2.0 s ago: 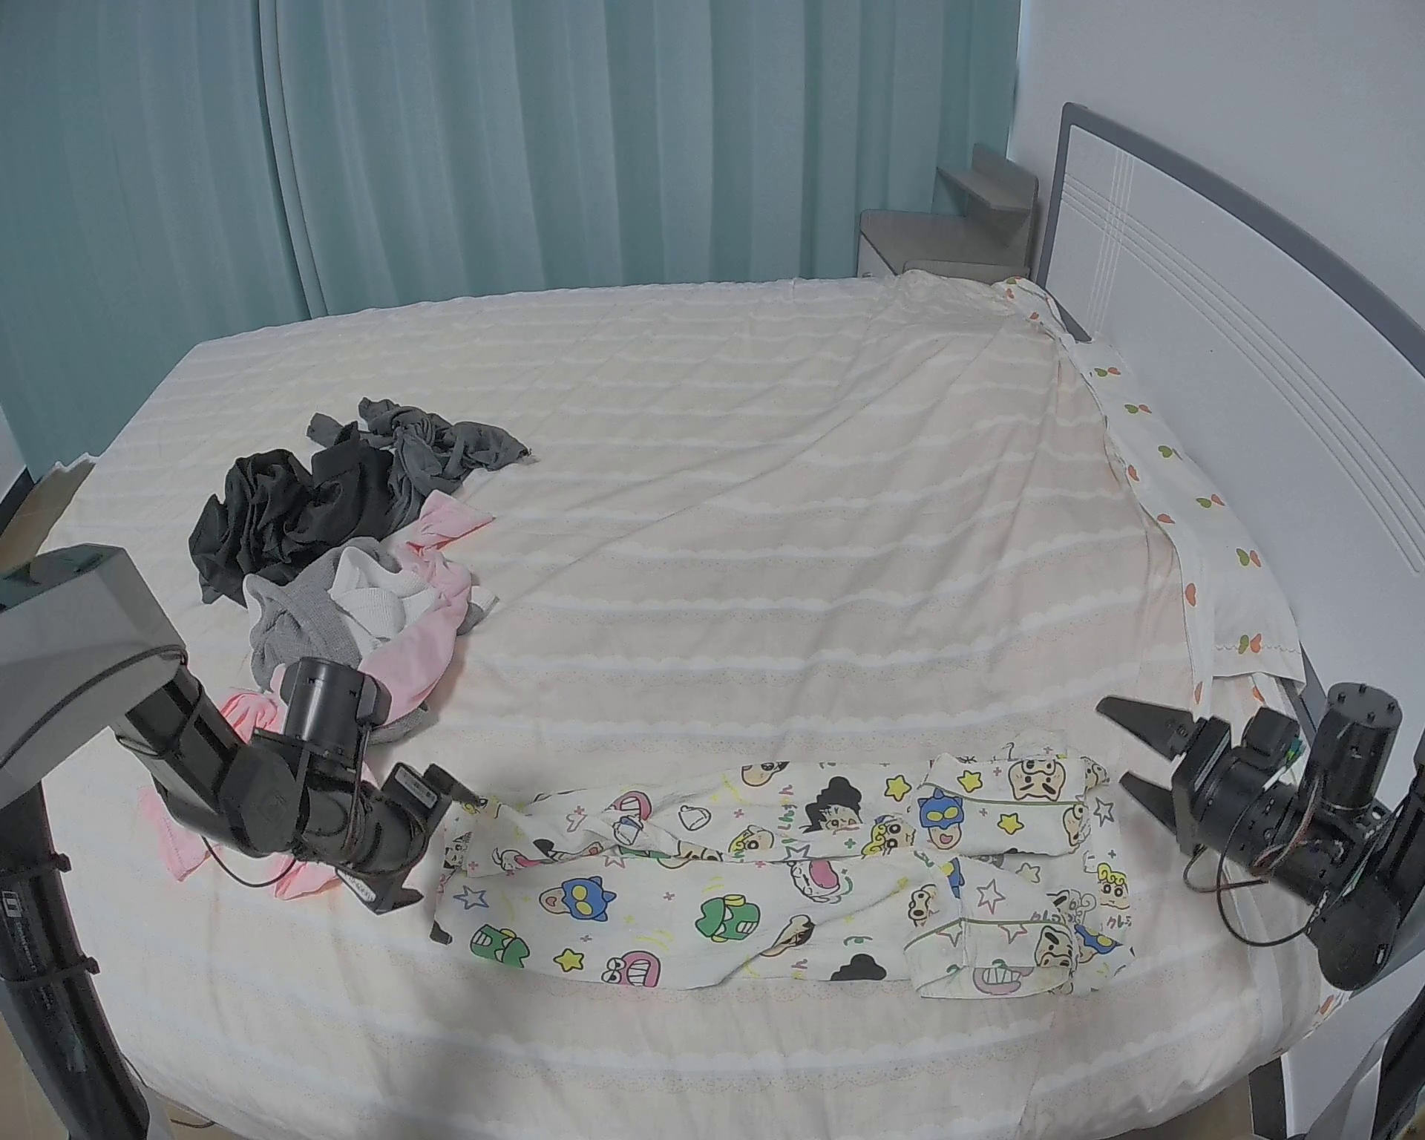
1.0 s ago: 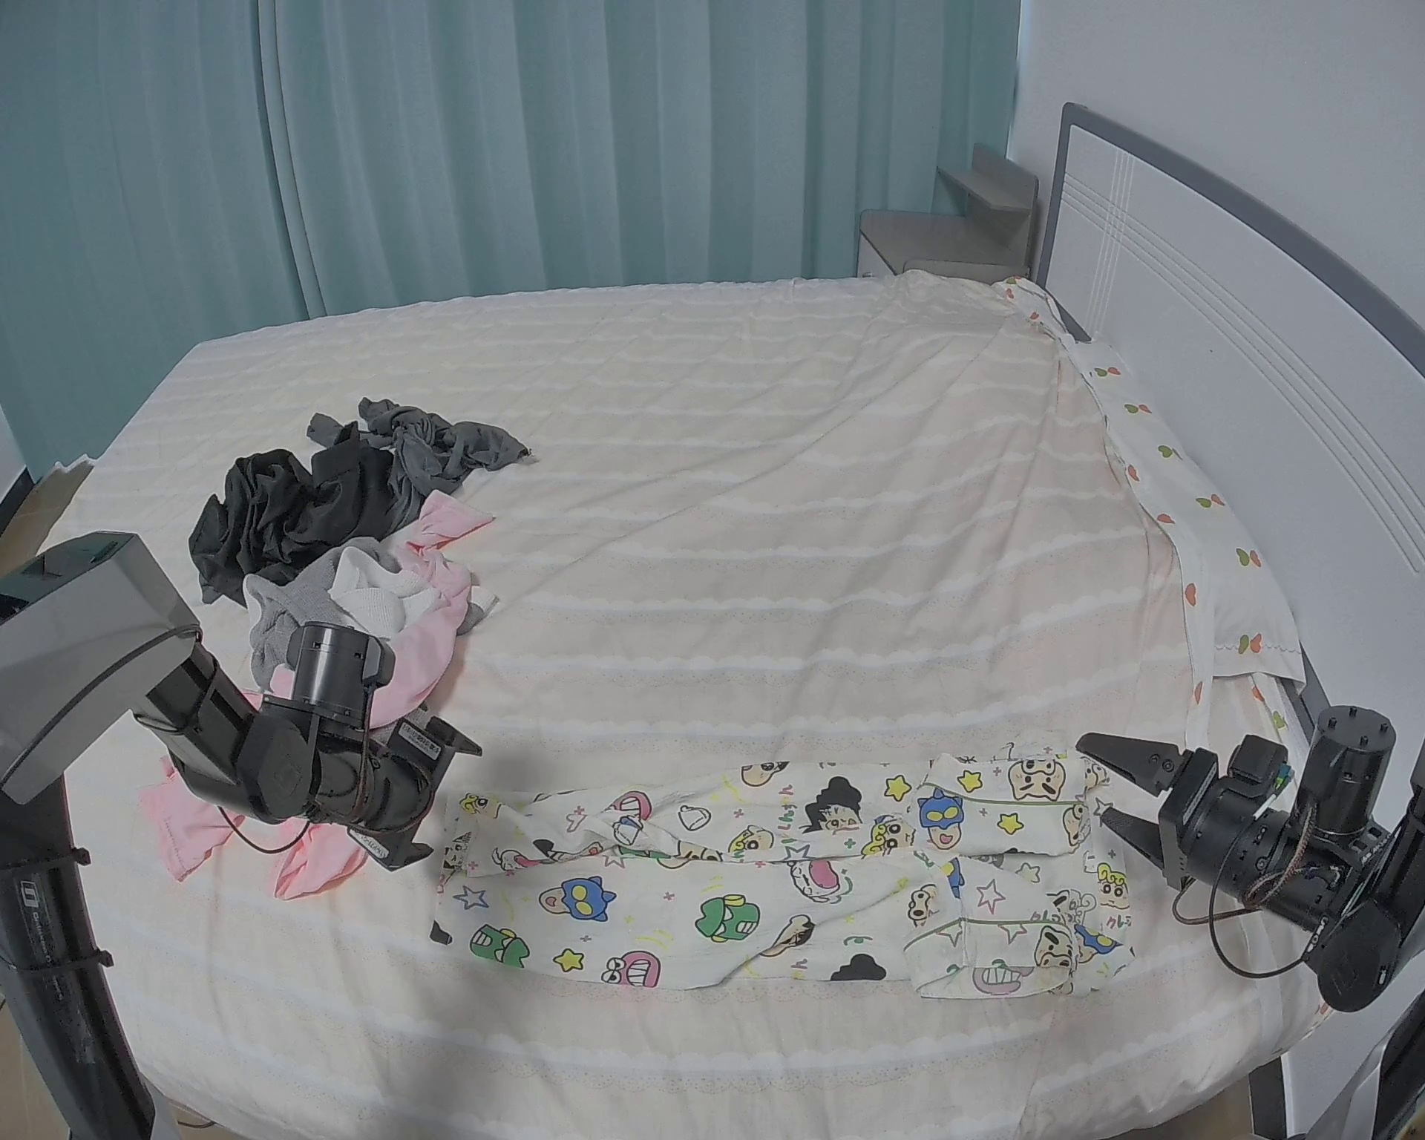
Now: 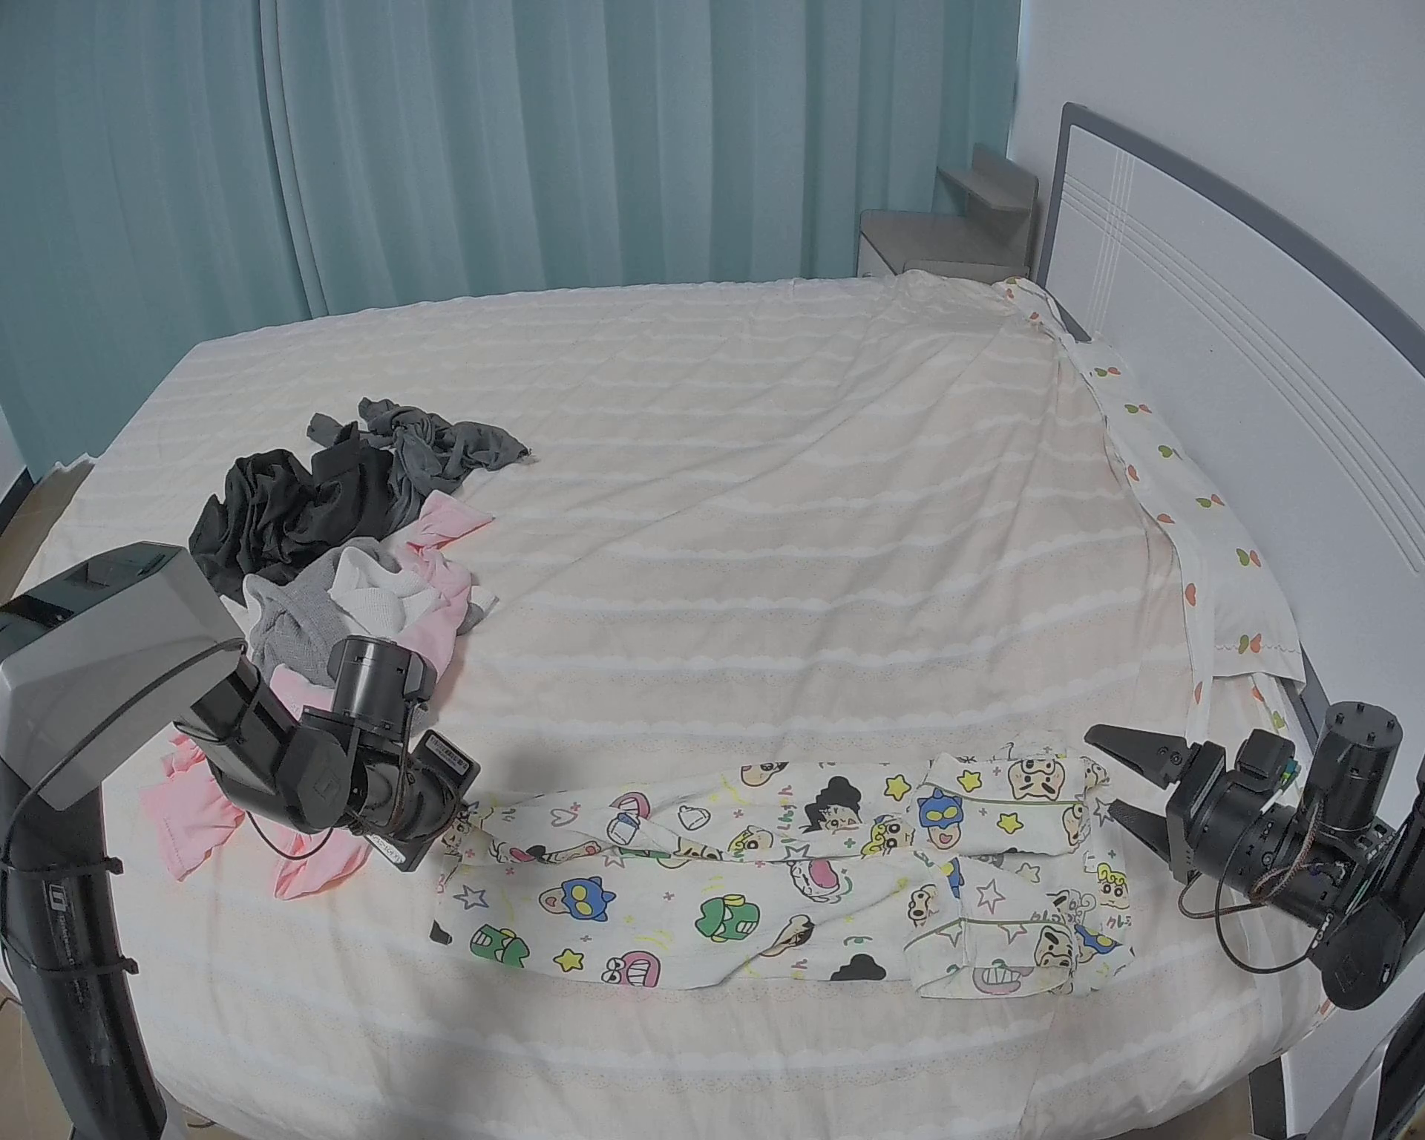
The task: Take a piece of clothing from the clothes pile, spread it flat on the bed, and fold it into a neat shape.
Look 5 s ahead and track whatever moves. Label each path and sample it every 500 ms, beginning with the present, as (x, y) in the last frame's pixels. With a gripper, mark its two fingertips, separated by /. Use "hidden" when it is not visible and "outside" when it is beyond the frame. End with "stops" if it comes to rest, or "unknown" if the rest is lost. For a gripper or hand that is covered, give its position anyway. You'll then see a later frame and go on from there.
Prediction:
robot's left gripper: (455, 802)/(458, 799) (442, 751)/(445, 747) (442, 769)/(445, 767) (443, 836)/(447, 835) (411, 840)/(471, 827) (386, 834)/(461, 784) (421, 889)/(454, 805) (426, 912)/(454, 824) stops
robot's right gripper: (1094, 724)/(1114, 796) (1097, 723)/(1116, 795) (1101, 721)/(1120, 793) (1101, 720)/(1120, 793) (1101, 721)/(1120, 794) (1108, 716)/(1125, 789) (1068, 689)/(1110, 740) (1038, 699)/(1102, 718) (1006, 720)/(1073, 728) (1012, 736)/(1033, 736) (1029, 743)/(1033, 742)

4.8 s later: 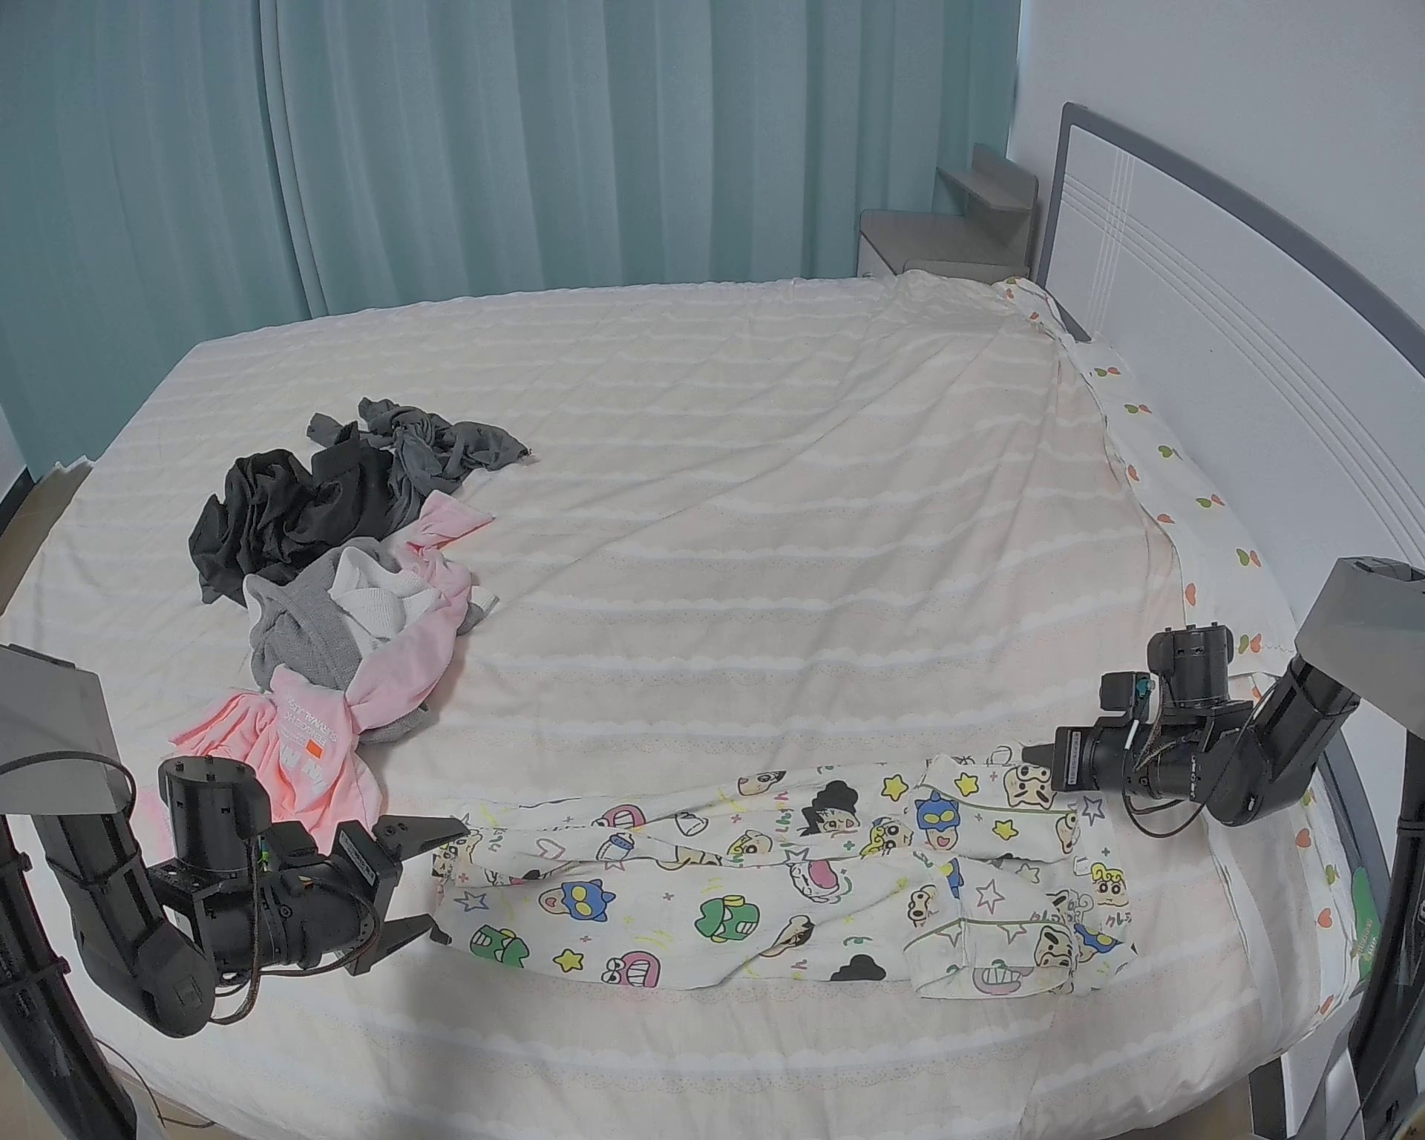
robot's left gripper: (429, 916)/(459, 829) (429, 916)/(459, 829) (429, 917)/(459, 830) (429, 917)/(460, 831) (430, 917)/(460, 831) (429, 918)/(460, 831) (430, 918)/(460, 831) (430, 917)/(461, 831) (429, 912)/(459, 826) (413, 894)/(460, 821) (428, 918)/(512, 877)
robot's right gripper: (1024, 743)/(1028, 743) (1011, 749)/(1060, 745) (1003, 748)/(1071, 740) (1021, 757)/(1085, 749) (1036, 769)/(1043, 768) (1050, 766)/(1052, 765) (1049, 751)/(1051, 750) (1028, 741)/(1031, 740) (1016, 747)/(1056, 745) (1100, 678)/(1150, 728) (1159, 695)/(1187, 763)

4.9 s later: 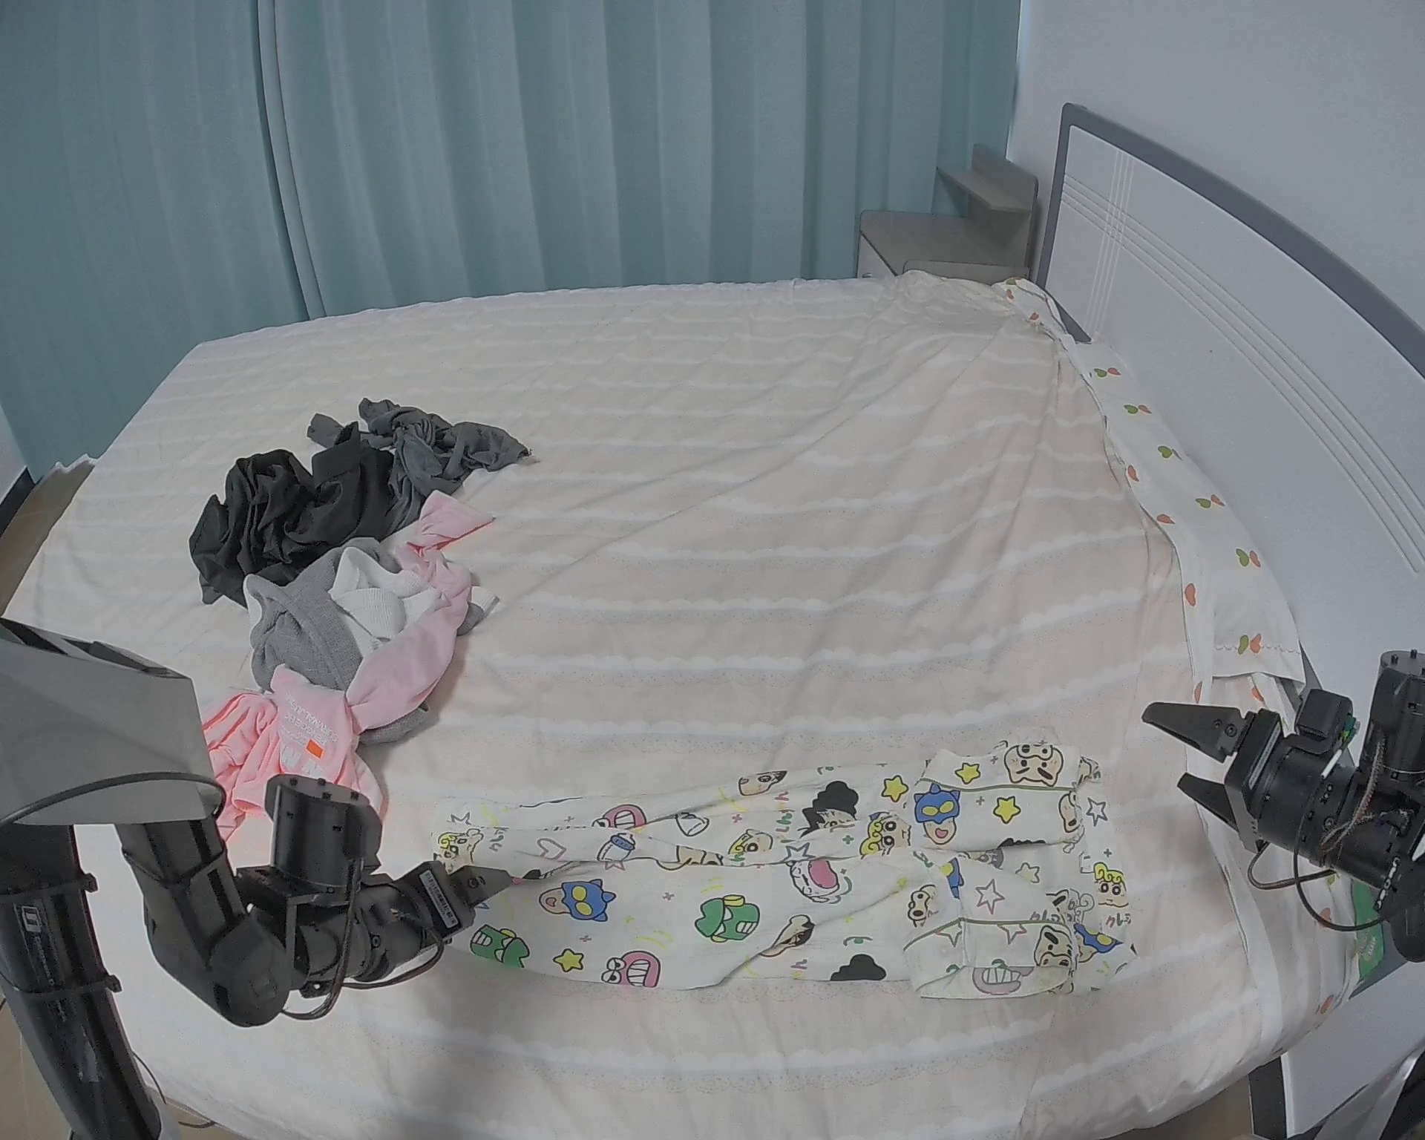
white cartoon-print shirt: (804, 877) (804, 877) (804, 877) (804, 877) (795, 879) (784, 882) (756, 884) (677, 882) (574, 877) (531, 871) (568, 861)
robot's left gripper: (427, 927)/(507, 881) (412, 865)/(499, 833) (417, 856)/(501, 823) (433, 869)/(520, 846) (480, 866)/(488, 864) (457, 866)/(463, 864) (396, 842)/(402, 839) (315, 822)/(319, 818) (193, 800)/(195, 795) (199, 765)/(201, 760) (339, 677)/(344, 671)
robot's right gripper: (1154, 700)/(1185, 768) (1166, 692)/(1190, 757) (1172, 689)/(1195, 753) (1173, 687)/(1196, 752) (1172, 689)/(1196, 754) (1173, 691)/(1196, 756) (1174, 690)/(1197, 756) (1174, 691)/(1197, 757) (1182, 685)/(1204, 752) (1200, 669)/(1219, 738) (1203, 666)/(1221, 735)

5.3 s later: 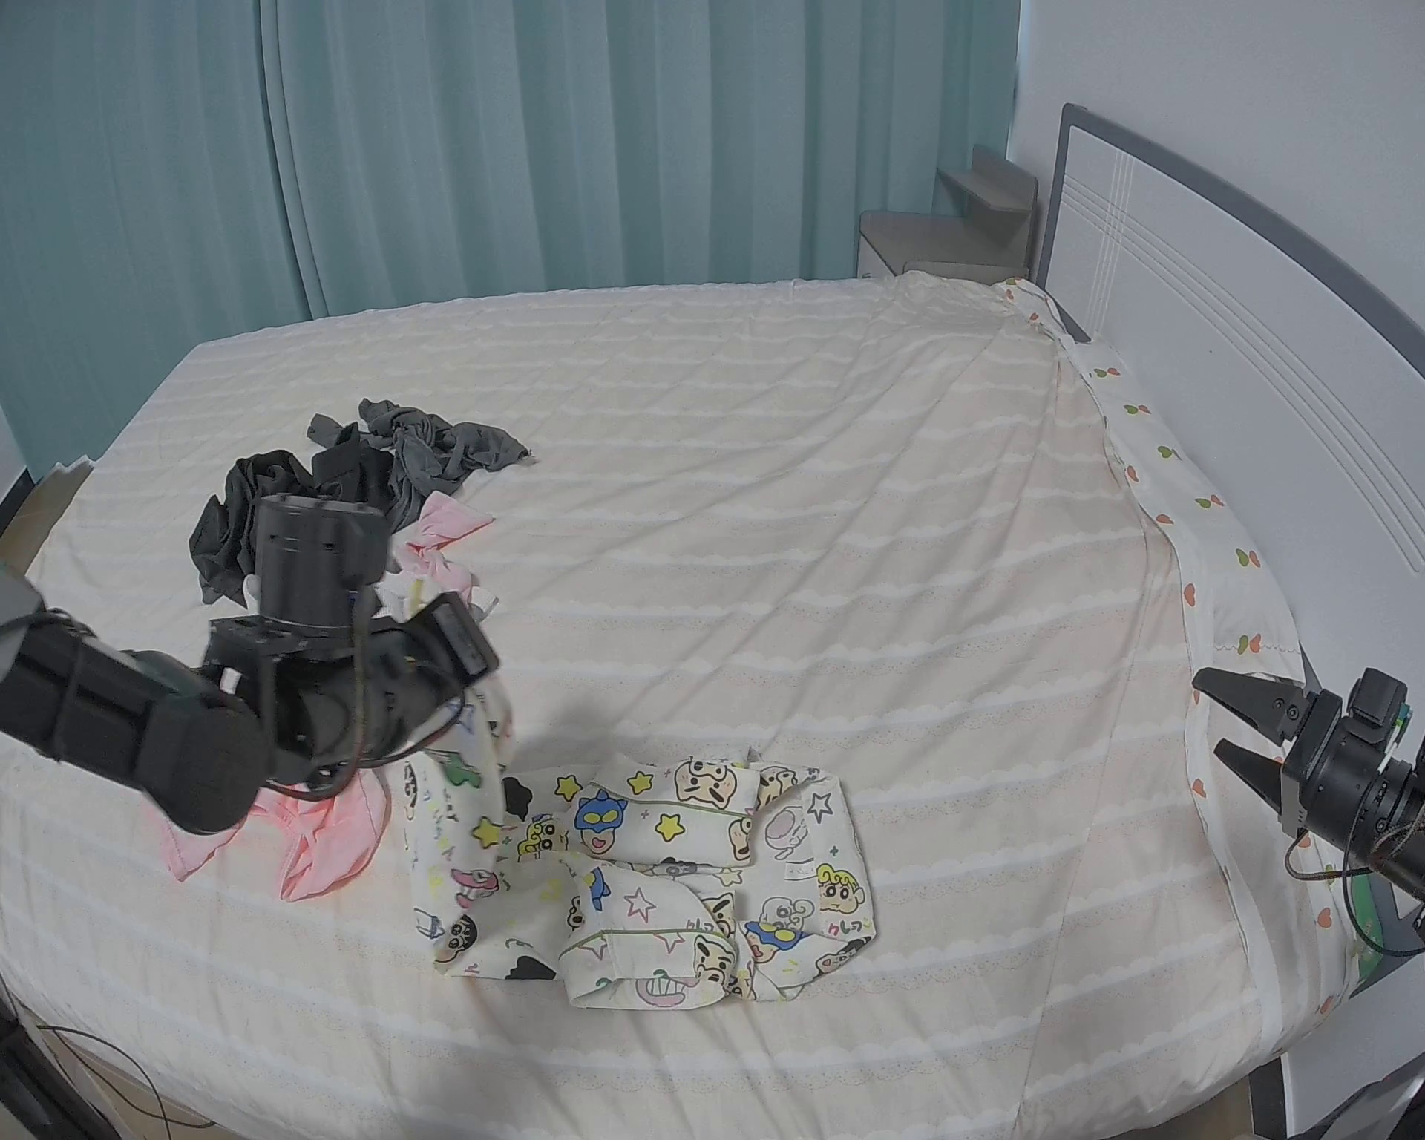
white cartoon-print shirt: (606, 851) (650, 868) (671, 875) stops
robot's left gripper: (494, 654)/(501, 649) (708, 717)/(716, 713) (707, 770)/(779, 729) (633, 737)/(734, 667) (423, 883)/(491, 800) (410, 931)/(432, 832) (412, 952)/(435, 854) stops
robot's right gripper: (1203, 667)/(1221, 736) (1193, 678)/(1214, 746) (1187, 685)/(1210, 752) (1160, 712)/(1185, 775) (1009, 785)/(1055, 834) (824, 789)/(893, 828) (769, 831)/(845, 863) (781, 821)/(857, 850) (747, 854)/(828, 877) (787, 867)/(790, 868) (812, 866)/(815, 867)

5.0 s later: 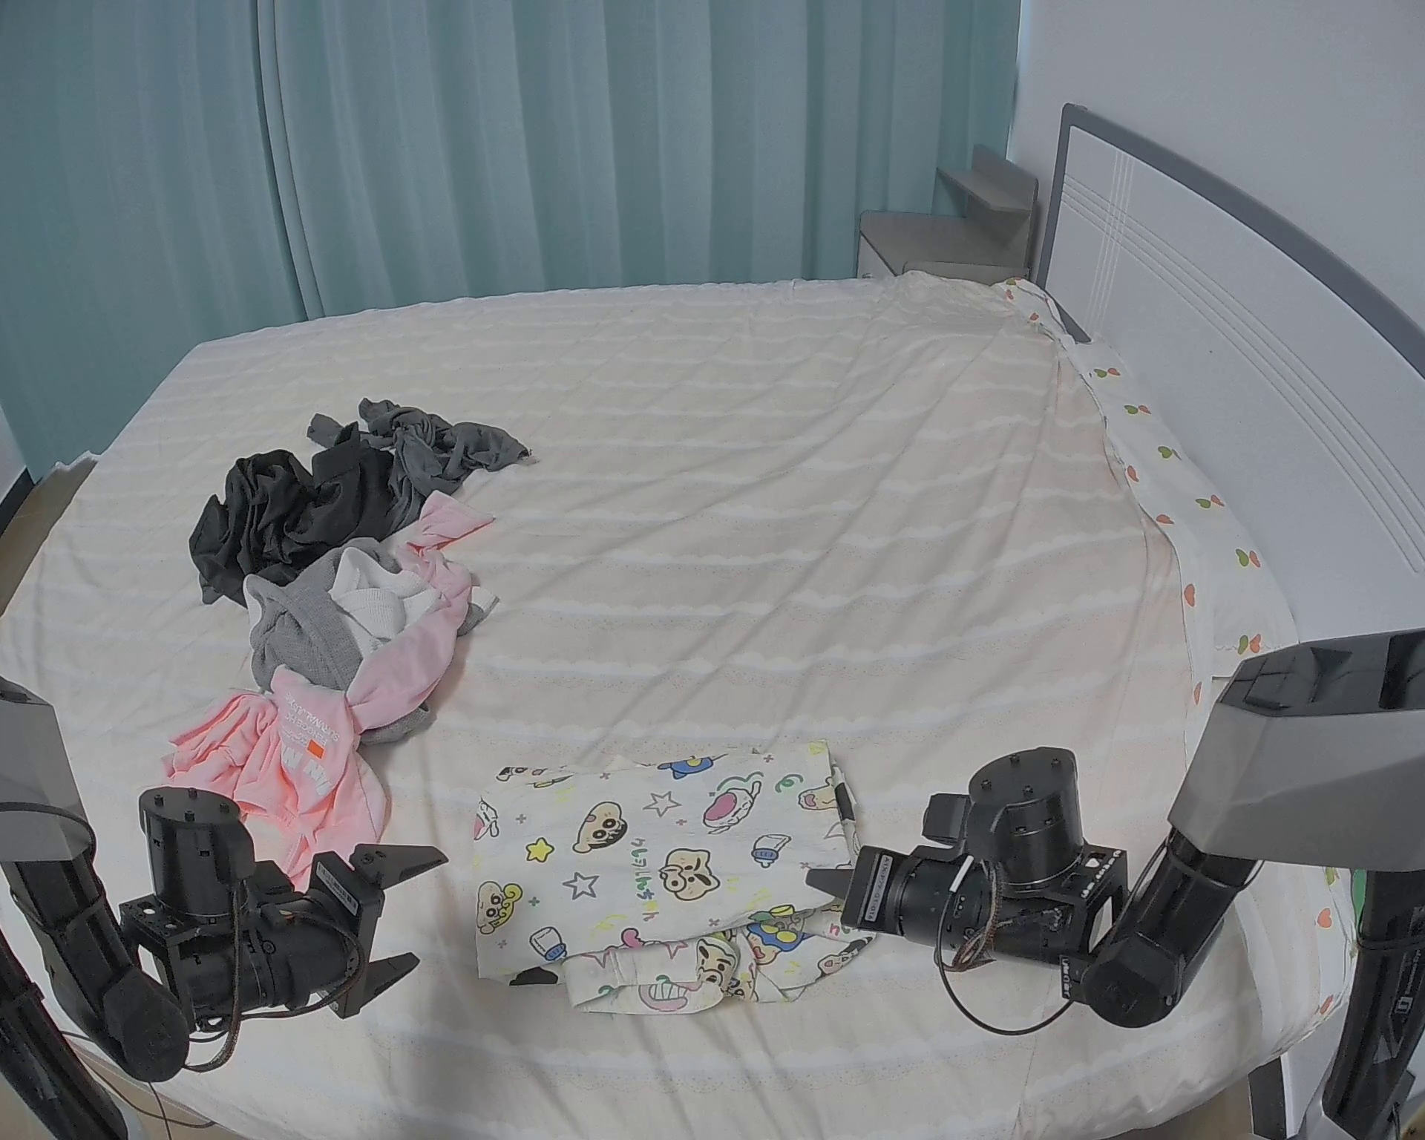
robot's left gripper: (413, 956)/(437, 858) (413, 956)/(437, 859) (413, 956)/(437, 859) (411, 954)/(435, 857) (416, 901)/(470, 827) (457, 878)/(524, 824) (496, 865)/(562, 813) (521, 863)/(587, 813) (552, 854)/(558, 850) stops
robot's right gripper: (812, 866)/(815, 867) (841, 919)/(845, 920) (854, 963)/(857, 963) (822, 966)/(915, 951) (827, 839)/(913, 843) (820, 820)/(895, 834) (798, 828)/(873, 840) (757, 854)/(835, 860) (784, 865)/(789, 865) stops

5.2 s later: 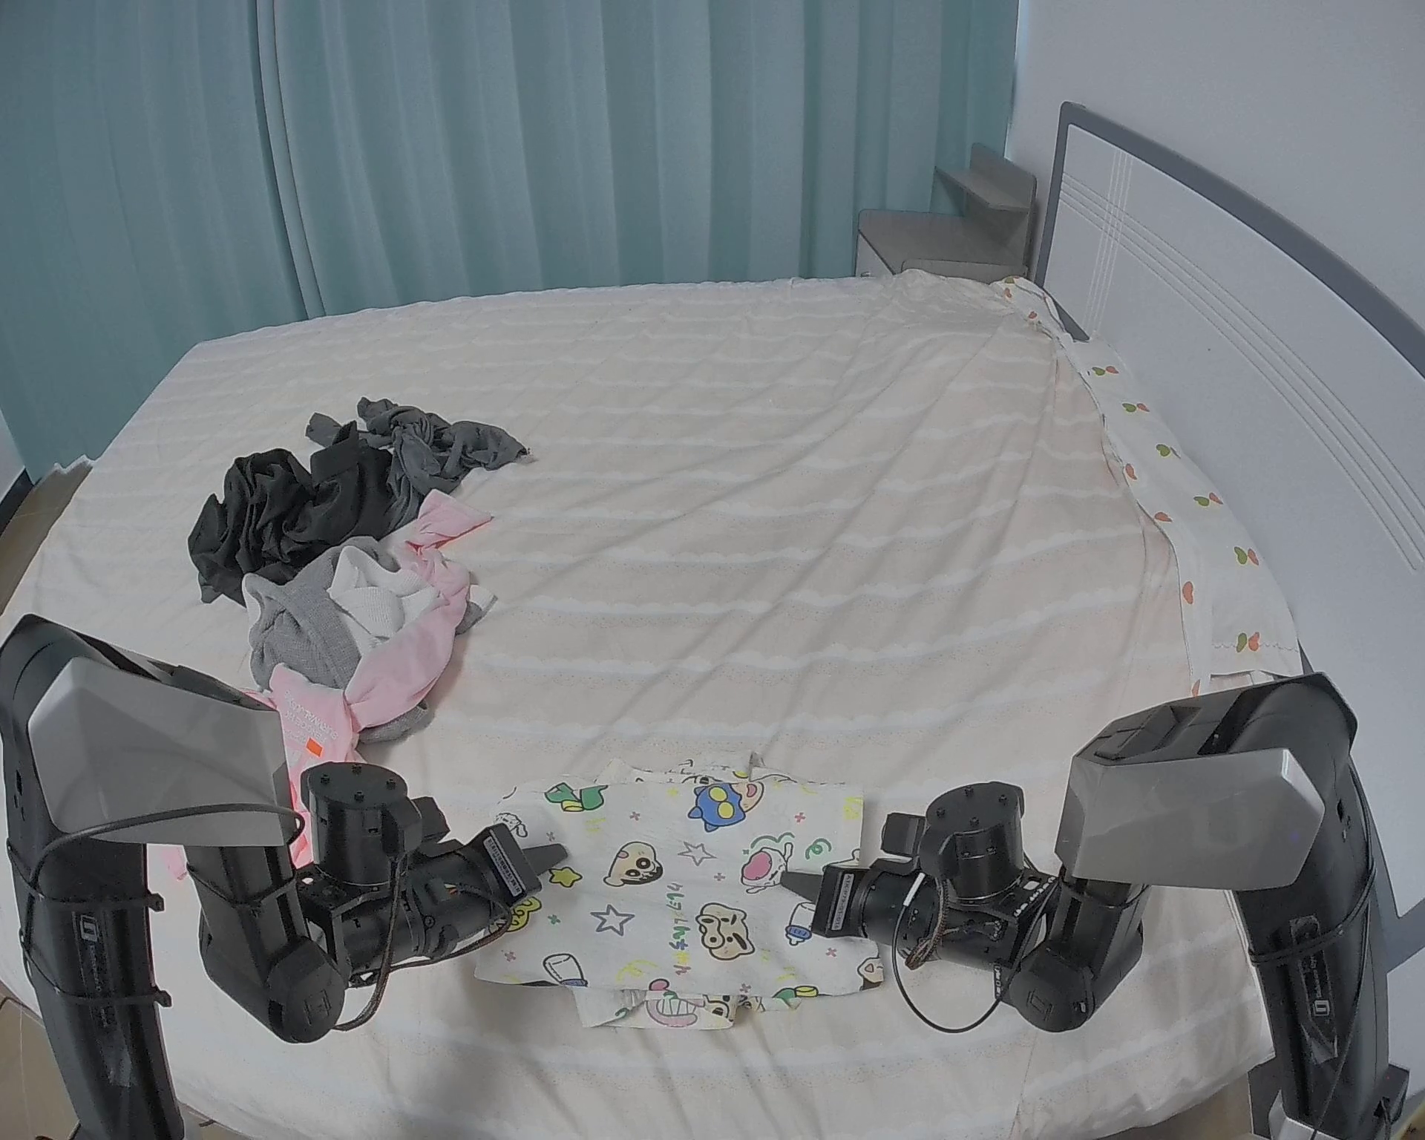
white cartoon-print shirt: (679, 891) (679, 893) (680, 896) (684, 901) (688, 907) (695, 919) (702, 922) stops
robot's left gripper: (548, 851)/(554, 846) (541, 848)/(547, 843) (538, 857)/(544, 852) (540, 865)/(546, 860) (542, 879)/(548, 874) (544, 896)/(550, 892) (501, 906)/(573, 869) (423, 801)/(486, 757) (318, 766)/(368, 744) (139, 869)/(201, 883) (2, 948)/(68, 933)
robot's right gripper: (786, 865)/(791, 865) (785, 863)/(790, 863) (782, 865)/(787, 866) (782, 865)/(787, 866) (782, 865)/(787, 865) (784, 871)/(790, 871) (769, 866)/(849, 867) (922, 735)/(1004, 747) (1158, 703)/(1232, 717) (1369, 773)/(1419, 778) (1342, 950)/(1412, 893)

